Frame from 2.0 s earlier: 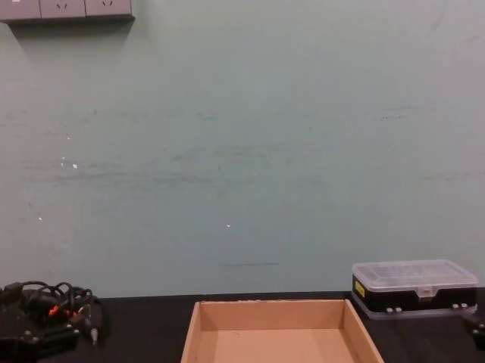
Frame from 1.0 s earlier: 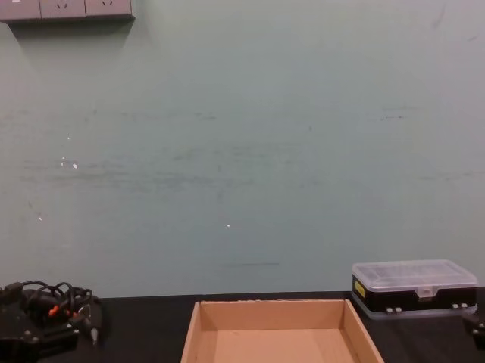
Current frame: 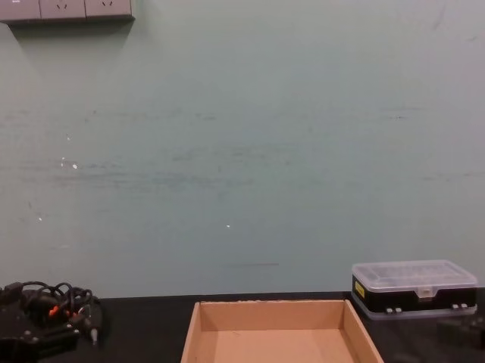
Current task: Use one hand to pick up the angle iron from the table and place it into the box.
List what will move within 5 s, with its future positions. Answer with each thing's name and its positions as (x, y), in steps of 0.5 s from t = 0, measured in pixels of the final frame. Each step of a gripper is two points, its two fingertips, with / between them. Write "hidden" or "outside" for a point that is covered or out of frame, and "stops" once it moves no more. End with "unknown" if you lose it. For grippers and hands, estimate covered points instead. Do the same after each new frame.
silver angle iron: hidden hidden hidden hidden hidden hidden hidden hidden (340, 265) (315, 271) (289, 297)
robot's right gripper: (404, 357)/(446, 321) outside outside outside outside outside outside outside/(409, 348) (362, 271)/(381, 256) (308, 266)/(329, 255) (275, 293)/(293, 281)

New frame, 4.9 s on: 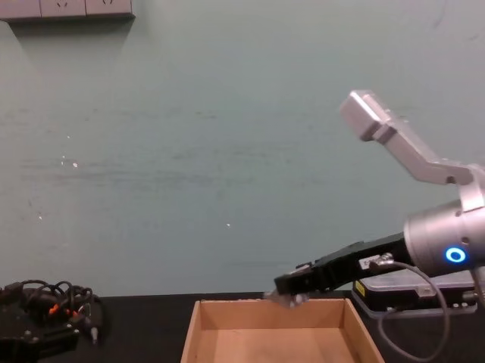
silver angle iron: (290, 290) (285, 327) (289, 341) (290, 353) stops
robot's right gripper: (280, 285)/(299, 274) (273, 320)/(291, 308) (276, 339)/(295, 326) (270, 341)/(299, 321) (262, 324)/(300, 299) (286, 304)/(325, 277) (318, 326)/(355, 290) outside outside outside outside

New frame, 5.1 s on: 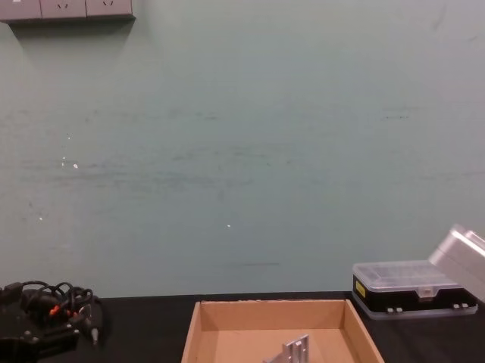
silver angle iron: hidden hidden hidden hidden hidden (298, 306) (280, 322) (271, 342) (265, 361) stops
robot's right gripper: outside outside outside outside outside/(345, 353) (288, 304)/(306, 290) (261, 318)/(278, 306) (250, 340)/(267, 327) (245, 345)/(269, 327) (239, 349)/(276, 321) (243, 337)/(280, 311)

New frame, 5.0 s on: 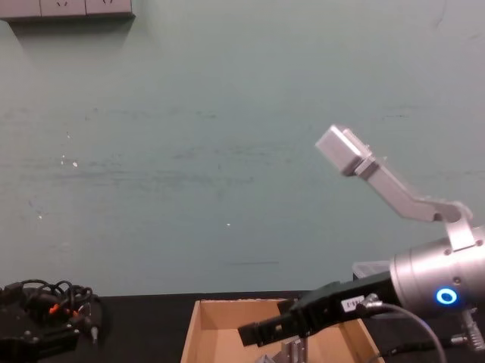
robot's right gripper: (243, 337)/(280, 311) outside/(261, 323) outside outside outside outside outside outside outside outside (258, 345)/(262, 340)

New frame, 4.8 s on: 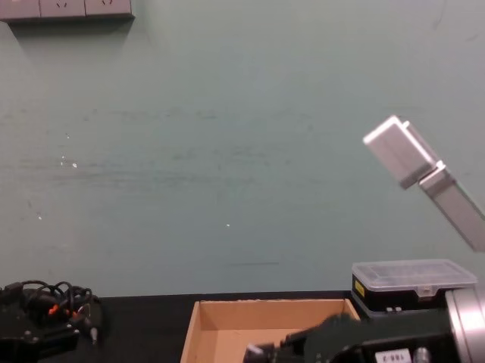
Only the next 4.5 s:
silver angle iron: (258, 361) (274, 342) (294, 324) (313, 335) (328, 347) (330, 355) hidden hidden hidden (316, 361)
robot's right gripper: outside/(254, 361) (264, 332)/(268, 328) (283, 314)/(287, 310) (312, 318)/(317, 315) (314, 337)/(318, 334) (317, 347)/(322, 344) (317, 347)/(322, 344) (304, 353)/(328, 339) (296, 358)/(336, 334) (285, 340)/(324, 314)

